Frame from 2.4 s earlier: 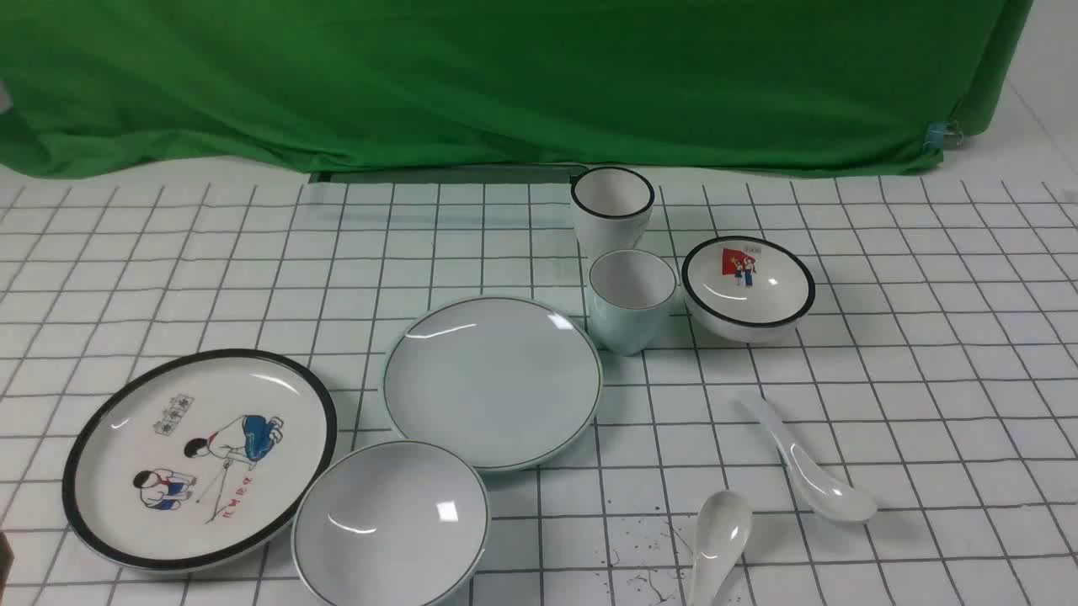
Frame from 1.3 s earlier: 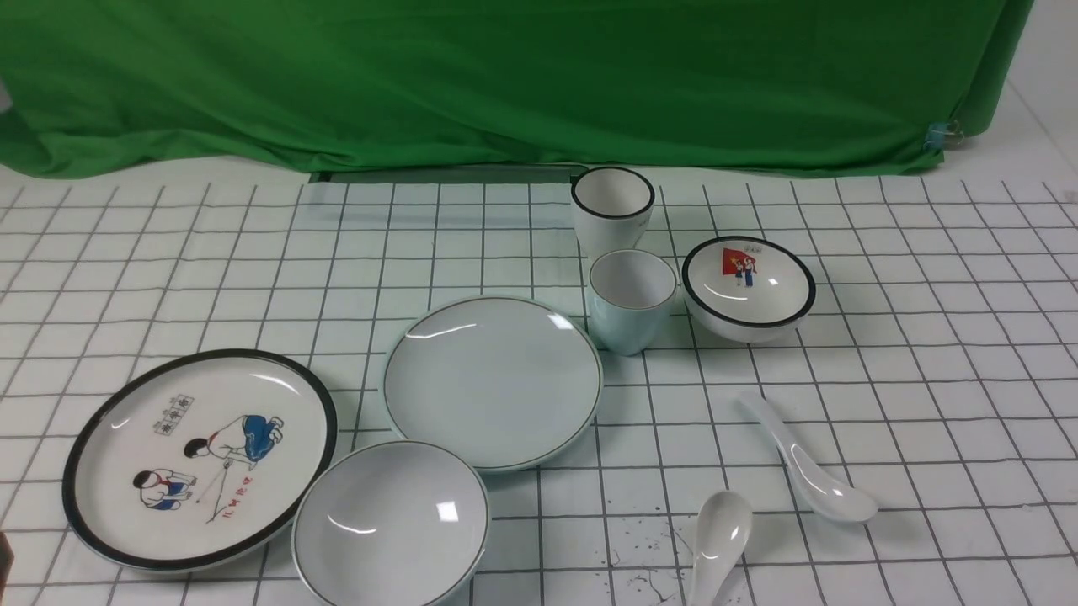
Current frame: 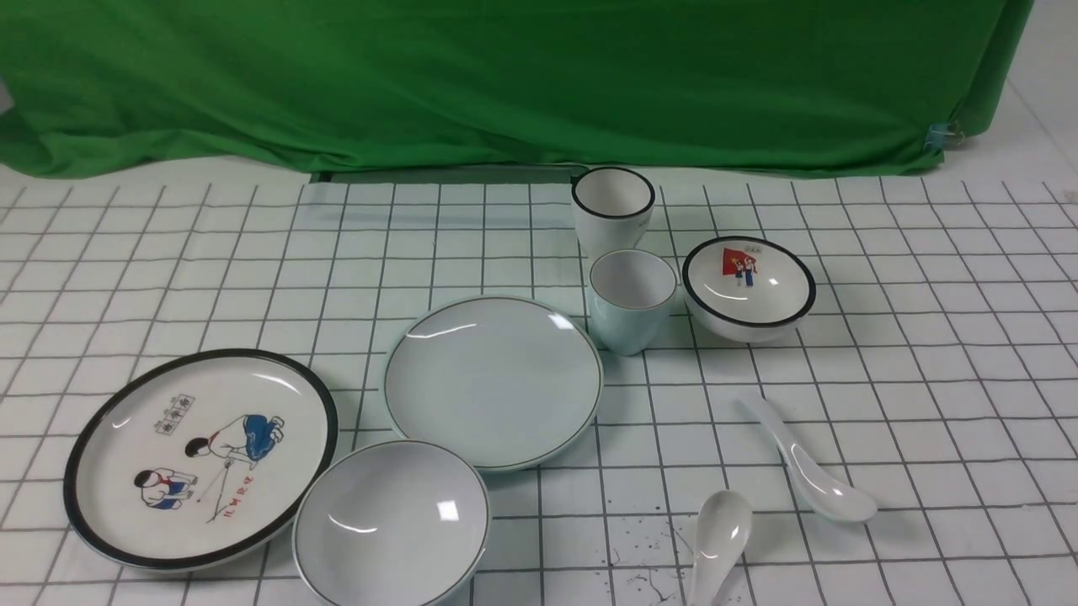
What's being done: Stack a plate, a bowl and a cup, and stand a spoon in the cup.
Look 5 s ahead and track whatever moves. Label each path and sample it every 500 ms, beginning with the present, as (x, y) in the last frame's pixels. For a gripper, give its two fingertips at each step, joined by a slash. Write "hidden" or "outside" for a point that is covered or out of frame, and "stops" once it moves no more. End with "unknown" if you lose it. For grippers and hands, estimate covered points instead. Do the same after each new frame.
pale blue bowl: (391, 529) (391, 529) (391, 529) (402, 531) (418, 529) (502, 343) (490, 352) stops
robot's left gripper: outside (45, 484)/(46, 485) (278, 498)/(321, 517) (308, 501)/(362, 520) (340, 499)/(344, 500) (424, 302)/(428, 303) (425, 325)/(428, 326) (420, 327)/(432, 330) (314, 158)/(359, 171) (241, 318)/(241, 318) (244, 312)/(244, 312)
robot's right gripper: outside (1026, 439)/(1028, 438) (880, 531)/(881, 530) (878, 526)/(879, 524) (869, 509)/(870, 508) (869, 509)/(870, 508) (857, 421)/(858, 420) (814, 351)/(815, 350) (766, 224)/(780, 216) (660, 235)/(702, 212) (639, 284)/(674, 265)

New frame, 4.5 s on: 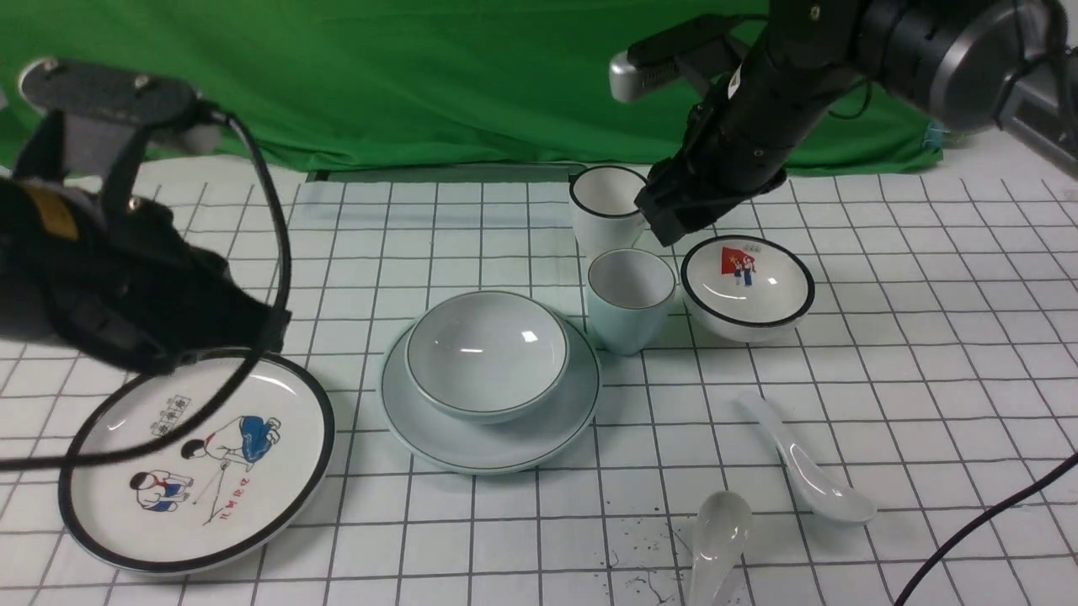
pale blue cup: (632, 301) (631, 296) (613, 282) (530, 321) (493, 335) stops
pale blue ceramic spoon: (810, 465) (810, 465) (810, 465) (810, 465) (810, 465) (810, 465) (811, 463) (813, 459) (719, 405) (562, 318) (438, 259)
robot's left gripper: (241, 318)/(241, 318) (244, 312)/(244, 312) (244, 312)/(244, 312) (244, 312)/(244, 312) (244, 312)/(244, 312) (243, 315)/(243, 315) (242, 321)/(242, 321) (238, 318)/(238, 318) (238, 315)/(238, 315) (236, 303)/(236, 303) (218, 263)/(218, 263)
robot's right gripper: (660, 235)/(702, 212) (639, 284)/(674, 265) (625, 223)/(633, 217) (523, 305)/(531, 299) (511, 316)/(550, 284) (748, 250)/(806, 210) (763, 407)/(816, 373) (752, 433)/(777, 417) (700, 256)/(718, 246) (423, 143)/(444, 128) (397, 213)/(416, 199)

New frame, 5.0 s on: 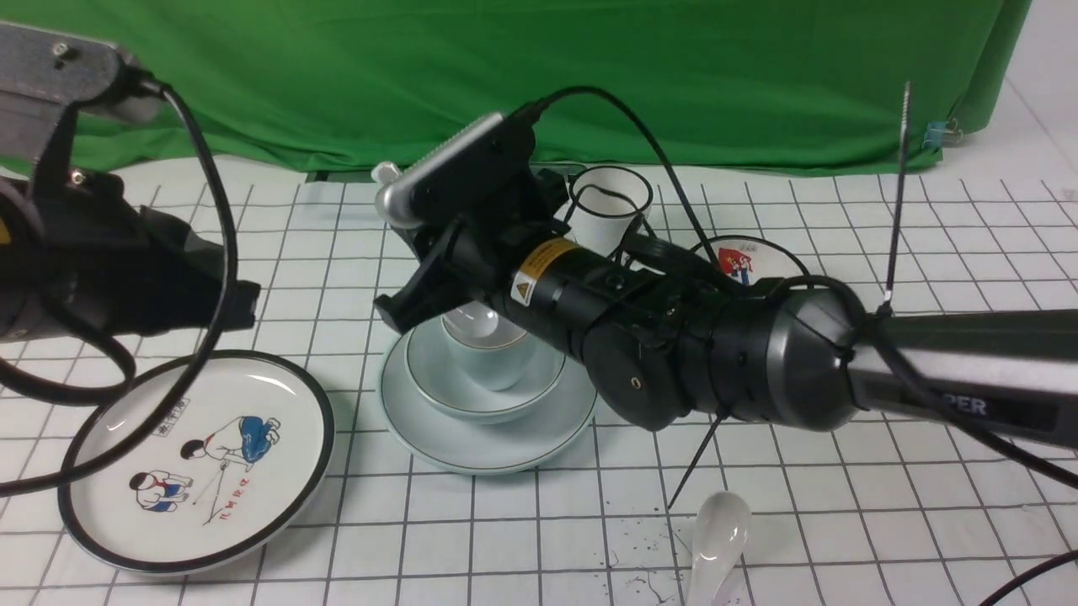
pale blue ceramic spoon: (438, 259) (465, 279) (468, 293) stops
robot's left gripper: (218, 263)/(218, 263) (215, 263)/(215, 263) (134, 270)/(134, 270) outside outside outside outside outside outside outside outside
robot's right gripper: (397, 213)/(416, 199) (426, 242)/(445, 228) (443, 177)/(457, 164) (677, 71)/(679, 69) (938, 154)/(942, 150) (935, 159)/(943, 151) (1052, 424)/(1053, 423) outside outside stops

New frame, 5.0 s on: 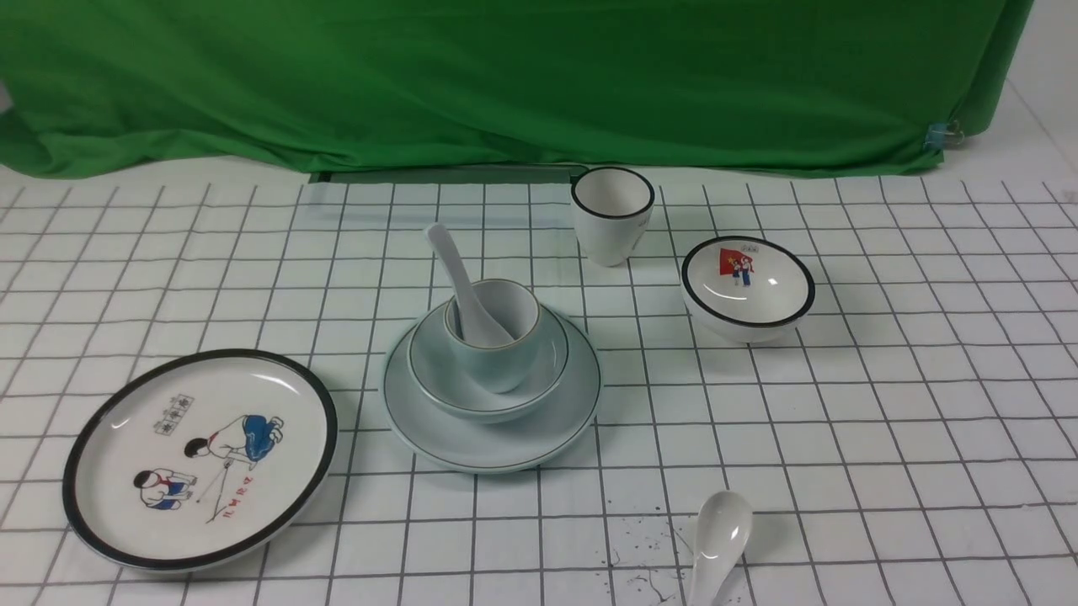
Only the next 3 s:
robot's left gripper: outside outside (1, 553)/(3, 553) outside stops

